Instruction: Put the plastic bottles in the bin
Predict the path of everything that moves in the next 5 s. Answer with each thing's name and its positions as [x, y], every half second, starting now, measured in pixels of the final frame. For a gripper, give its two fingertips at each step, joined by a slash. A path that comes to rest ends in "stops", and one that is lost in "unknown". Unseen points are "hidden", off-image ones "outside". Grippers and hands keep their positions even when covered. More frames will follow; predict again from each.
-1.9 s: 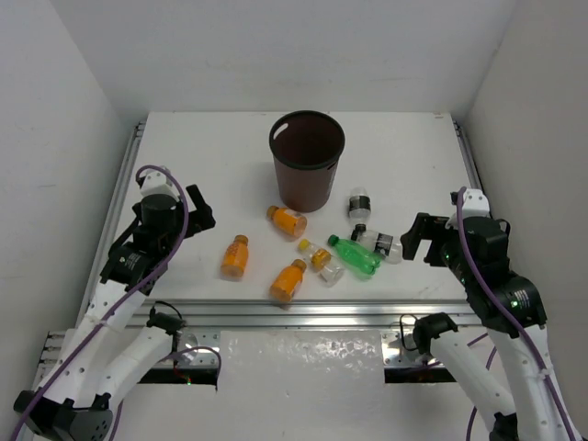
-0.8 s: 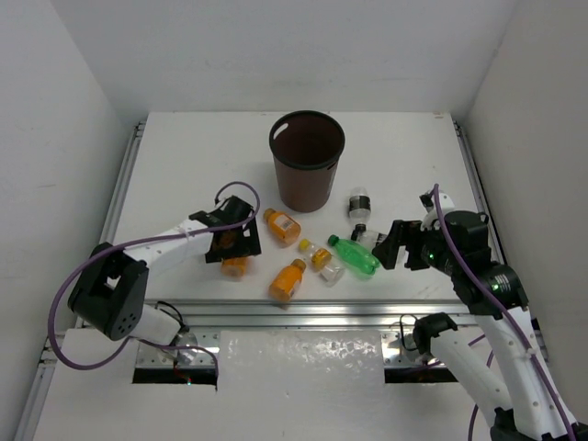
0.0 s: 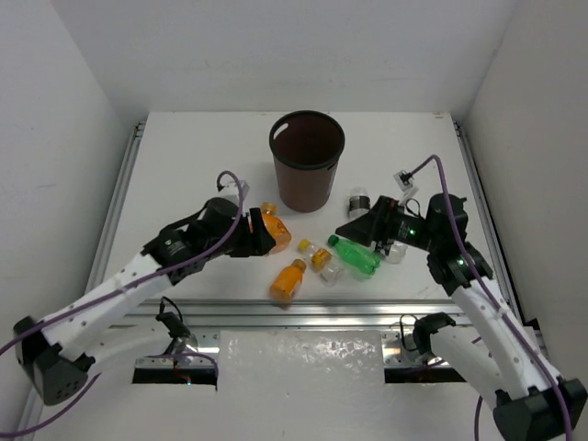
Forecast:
orange juice bottle: [274, 229] [297, 224] [299, 216] [331, 117] [318, 162] hidden hidden hidden hidden hidden hidden
orange juice bottle: [277, 230] hidden [281, 226] [282, 226] [285, 223] [284, 226] [282, 229] [265, 235] [262, 221] [274, 224] [299, 185]
robot's left gripper: [255, 243]/[272, 242] [295, 237]/[305, 243] [284, 226]/[306, 232] [216, 225]/[247, 214] [226, 236]/[260, 228] [253, 234]/[279, 214] [271, 235]/[292, 213] [258, 239]/[269, 228] [251, 221]/[263, 219] [276, 232]/[285, 237] [251, 215]/[274, 216]
robot's right gripper: [336, 230]/[349, 230] [296, 220]/[304, 214] [293, 209]/[299, 206] [328, 99]/[344, 98] [302, 124]/[332, 118] [350, 153]/[384, 147] [351, 184]/[383, 180] [347, 192]/[377, 188] [303, 201]/[318, 196] [264, 212]/[271, 209] [279, 184]/[287, 183]

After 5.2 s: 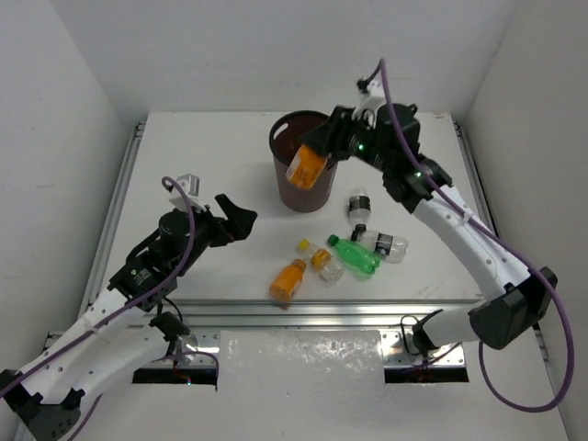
orange juice bottle: [310, 162] [313, 130] [304, 156] [316, 164] hidden hidden hidden hidden hidden hidden hidden
orange juice bottle: [288, 281] [288, 281] [288, 281] [288, 280] [288, 277] [290, 271] [286, 273] [281, 272] [277, 255] [280, 248] [287, 240]
robot's left gripper: [228, 219]/[255, 213] [228, 239]/[259, 234] [251, 259]/[282, 260] [262, 285]/[291, 292] [259, 291]/[281, 297] [264, 258]/[298, 259] [265, 258]/[296, 254] [265, 262]/[285, 258] [261, 245]/[280, 239] [274, 232]/[290, 228] [278, 226]/[294, 222]
robot's right gripper: [302, 138]/[312, 137] [296, 103]/[326, 99] [336, 128]/[371, 121] [341, 190]/[373, 181] [338, 198]/[367, 189] [337, 199]/[366, 190] [336, 201]/[365, 192] [332, 209]/[360, 200] [314, 240]/[330, 229] [277, 259]/[288, 250] [274, 251]/[281, 245]

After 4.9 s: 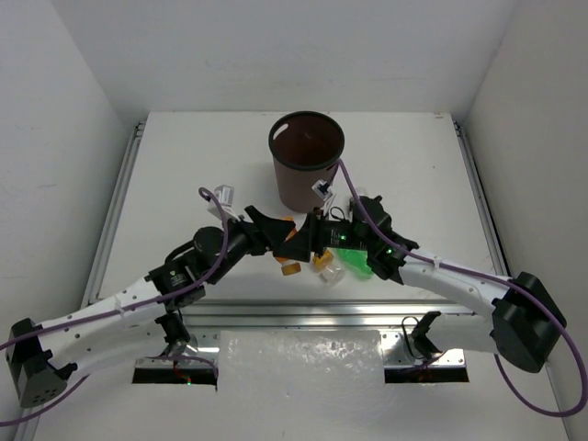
orange juice bottle: [286, 246] [292, 219] [307, 154] [299, 157] stops
clear bottle with yellow cap: [322, 261] [322, 261] [322, 261] [322, 261] [322, 261] [322, 261] [313, 253] [290, 190] [313, 113] [315, 151] [315, 154]
robot's left gripper: [279, 226]/[293, 223] [240, 185]/[267, 169] [205, 224]/[237, 210] [203, 231]/[236, 221] [198, 237]/[233, 228] [199, 237]/[234, 229] [201, 236]/[236, 229] [195, 236]/[230, 228] stops
robot's right gripper: [274, 251]/[280, 246] [280, 233]/[293, 226] [299, 134]/[318, 133] [302, 121]/[333, 114] [325, 229]/[350, 215] [315, 262]/[337, 248] [308, 275]/[323, 264] [284, 201]/[300, 187] [304, 123]/[322, 115] [317, 140]/[350, 125] [346, 240]/[370, 228]

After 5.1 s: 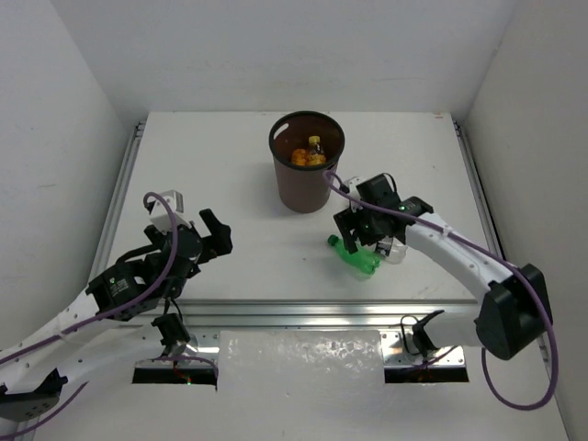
green bottle: [356, 255] [356, 255] [329, 223] [301, 157] [308, 127] [300, 157] stops
clear bottle with dark label: [381, 244] [381, 244] [381, 244] [381, 244] [381, 244] [381, 244] [381, 244] [380, 251] [365, 257] [322, 243] [315, 241]
robot's left gripper: [195, 236]/[229, 227] [195, 236]/[229, 228] [196, 236]/[230, 228] [195, 236]/[229, 228] [198, 236]/[233, 228] [200, 236]/[235, 229] [202, 235]/[237, 229] [204, 236]/[239, 231] [201, 236]/[236, 230] [277, 235]/[298, 243] [309, 232]/[317, 237]
robot's right gripper: [347, 246]/[370, 234] [346, 263]/[366, 252] [318, 274]/[330, 263] [299, 169]/[314, 159] [300, 140]/[327, 126] [349, 179]/[380, 165] [370, 239]/[399, 228] [373, 251]/[398, 238] [363, 264]/[375, 256] [318, 255]/[322, 246] [310, 260]/[309, 251]

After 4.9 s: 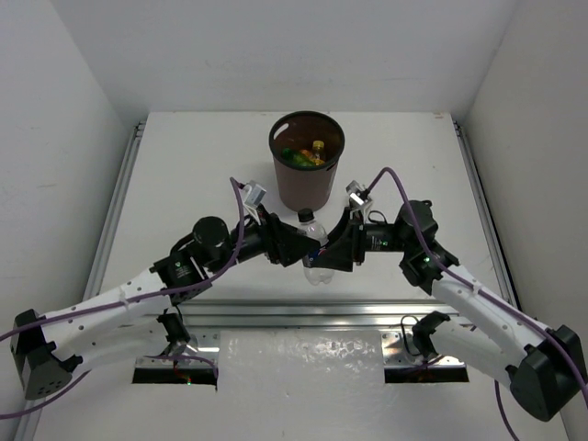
clear bottle with dark label: [314, 248] [316, 217] [289, 128] [293, 139] [301, 142] stops
clear bottle with dark label: [359, 208] [359, 208] [359, 208] [359, 208] [359, 208] [363, 210] [352, 224] [349, 234] [324, 195] [299, 141] [312, 148]
robot's left gripper: [306, 231]/[317, 239] [307, 204]/[319, 207] [269, 112]/[286, 106] [274, 125]/[306, 117] [220, 151]/[253, 142] [205, 203]/[238, 198] [300, 223]/[321, 232] [337, 218]/[350, 228] [338, 196]/[349, 200] [278, 108]/[294, 102] [287, 125]/[318, 118]
robot's right gripper: [311, 262]/[310, 253] [310, 255]/[315, 236] [340, 228]/[366, 220] [360, 222]/[392, 220] [354, 209]/[382, 210] [354, 211]/[367, 210] [341, 230]/[349, 223] [340, 255]/[340, 243] [338, 243]/[346, 223] [370, 230]/[399, 222] [375, 237]/[405, 229]

